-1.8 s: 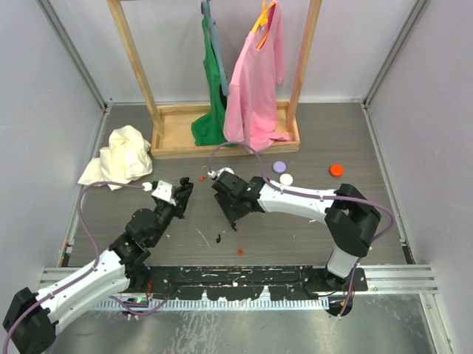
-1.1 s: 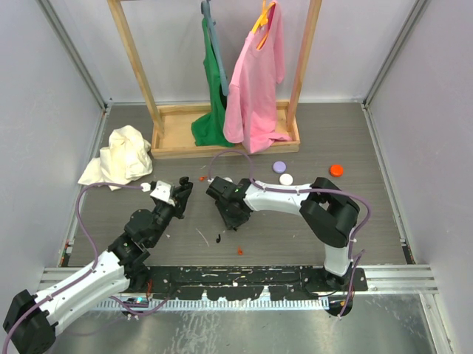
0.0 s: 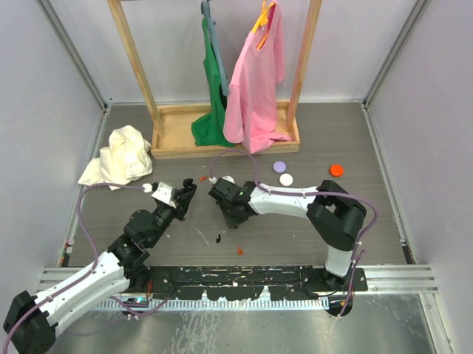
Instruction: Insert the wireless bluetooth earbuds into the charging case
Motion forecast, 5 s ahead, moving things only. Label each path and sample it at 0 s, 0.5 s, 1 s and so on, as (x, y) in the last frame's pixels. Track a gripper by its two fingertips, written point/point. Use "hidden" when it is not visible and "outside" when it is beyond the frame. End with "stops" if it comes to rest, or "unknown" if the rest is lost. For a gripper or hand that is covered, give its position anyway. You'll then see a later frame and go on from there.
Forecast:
black charging case: (188, 184) (198, 185) (207, 188) (210, 191) (208, 191) (207, 191) (208, 191) (208, 192) (210, 193) (211, 195) (214, 200)
robot's left gripper: (188, 189)/(191, 190) (197, 190)/(200, 192) (205, 192)/(208, 195) (211, 195)/(213, 199) (208, 195)/(210, 199) (207, 194)/(209, 198) (207, 194)/(209, 198) (208, 195)/(210, 199) (209, 196)/(211, 200) (210, 198)/(212, 201) (214, 204)/(215, 208)
robot's right gripper: (232, 225)/(236, 223) (227, 201)/(231, 199) (220, 189)/(223, 186) (211, 189)/(214, 186) (210, 190)/(212, 188) (206, 192)/(208, 190) (207, 193)/(209, 190) (210, 193)/(215, 188) (212, 191)/(219, 185) (212, 197)/(216, 195) (214, 203)/(216, 200)

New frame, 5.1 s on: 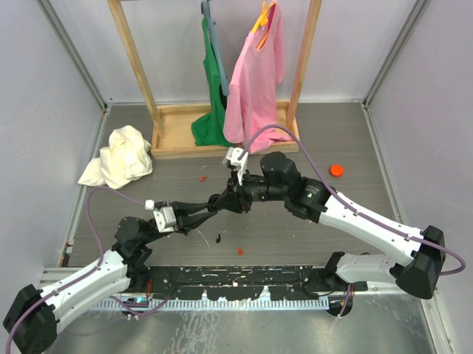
black charging case: (214, 201) (218, 204) (218, 197) (206, 184) (184, 177) (173, 176) stops
black earbud: (218, 238) (218, 238) (218, 238) (218, 238) (218, 238) hidden hidden (231, 235) hidden hidden hidden
robot's left gripper: (215, 206)/(217, 210) (222, 212)/(223, 217) (221, 206)/(222, 211) (204, 188)/(207, 190) (179, 181)/(183, 182) (172, 180)/(176, 181) stops
robot's right gripper: (215, 205)/(217, 202) (216, 217)/(215, 209) (217, 209)/(218, 196) (224, 208)/(228, 196) (219, 237)/(223, 225) (215, 243)/(221, 233) (230, 227)/(233, 223) (241, 219)/(248, 213) (230, 237)/(235, 226) (230, 235)/(232, 228) (237, 226)/(240, 222)

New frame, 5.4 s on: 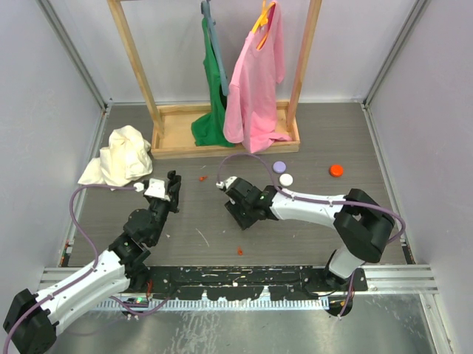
black charging case: (172, 176) (171, 176) (171, 175) (172, 175) (177, 177) (179, 177) (186, 178) (196, 182) (206, 189) (211, 193) (209, 193)
robot's left gripper: (173, 181)/(177, 181) (172, 180)/(176, 181) (172, 181)/(176, 181) (173, 181)/(177, 182) (178, 182)/(181, 183) (179, 183)/(183, 184) (186, 183)/(190, 185) (196, 186)/(199, 189) (207, 195)/(210, 199) stops
robot's right gripper: (241, 225)/(247, 219) (240, 223)/(246, 217) (242, 227)/(246, 222) (243, 229)/(247, 223) (243, 229)/(246, 223) (242, 228)/(244, 224) (238, 218)/(241, 215) (233, 195)/(236, 192) (229, 187)/(231, 183) (221, 191)/(222, 187) (214, 193)/(215, 189)

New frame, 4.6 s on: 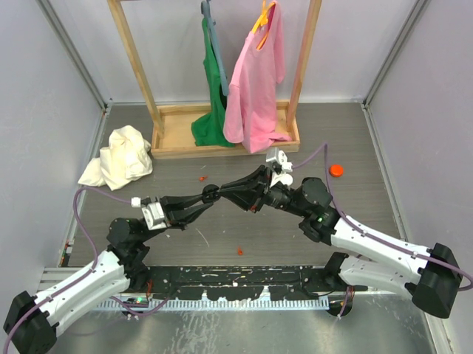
black charging case: (211, 193) (208, 193) (208, 192) (208, 191) (213, 194) (218, 197) (221, 197) (223, 194) (239, 186) (258, 185) (260, 184)
robot's left gripper: (210, 195)/(212, 200) (209, 195)/(211, 200) (208, 195)/(210, 200) (208, 195)/(210, 199) (210, 197)/(212, 201) (217, 201)/(219, 205) (219, 200)/(221, 204) (219, 195)/(221, 197) (236, 188)/(239, 189) (258, 186)/(262, 185) (253, 185)/(269, 180)
robot's right gripper: (220, 191)/(221, 186) (214, 194)/(215, 190) (212, 194)/(213, 191) (213, 194)/(216, 186) (218, 190)/(226, 174) (213, 208)/(217, 190) (217, 210)/(220, 193) (226, 200)/(236, 182) (258, 186)/(281, 177) (274, 178)/(300, 173) (274, 178)/(301, 173)

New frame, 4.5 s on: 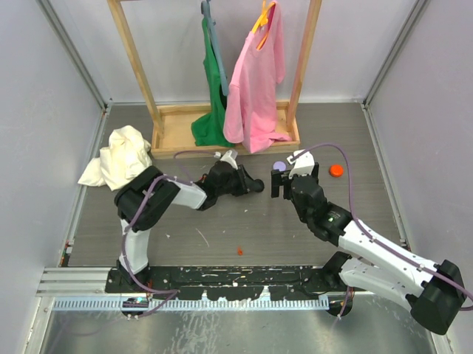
orange charging case: (336, 170) (336, 170) (336, 170) hidden (335, 172) (332, 173) (320, 178) hidden (255, 190) (242, 194) (236, 196)
robot's left gripper: (256, 187)/(260, 186) (255, 184)/(270, 180) (223, 189)/(245, 187) (182, 185)/(207, 186) (174, 195)/(200, 198) (175, 195)/(201, 198) (180, 194)/(205, 198) (187, 191)/(211, 196) (204, 188)/(223, 191) (219, 192)/(232, 195) (229, 196)/(237, 198)
robot's right gripper: (274, 178)/(300, 173) (274, 178)/(301, 173) (286, 169)/(313, 169) (316, 170)/(340, 177) (328, 165)/(346, 175) (329, 167)/(341, 174) (315, 175)/(328, 180) (275, 184)/(289, 183) (250, 195)/(262, 186) (235, 200)/(244, 186) (229, 204)/(236, 188)

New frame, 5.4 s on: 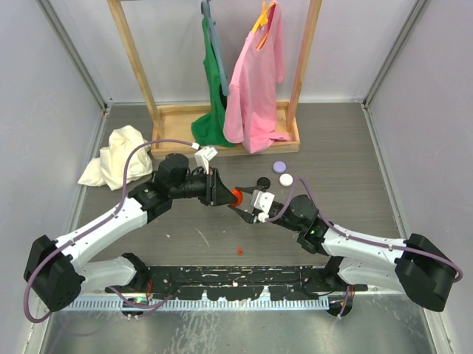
orange charging case: (236, 197) (233, 199) (231, 202) (232, 207) (233, 208) (233, 207) (234, 205) (235, 205) (235, 206) (243, 193) (263, 181)
robot's left gripper: (233, 197)/(236, 198) (229, 195)/(232, 198) (229, 201)/(231, 206) (231, 206)/(231, 212) (232, 208)/(232, 214) (232, 207)/(232, 215) (228, 197)/(232, 214) (228, 192)/(234, 209) (224, 184)/(233, 200) (220, 187)/(231, 202) (231, 221)/(244, 234)
robot's right gripper: (228, 205)/(234, 189) (232, 214)/(241, 189) (236, 214)/(240, 192) (233, 217)/(234, 202) (232, 216)/(233, 207) (232, 215)/(232, 207) (233, 211)/(233, 204) (233, 212)/(234, 205) (234, 215)/(235, 208) (240, 203)/(242, 197) (260, 189)/(265, 184)

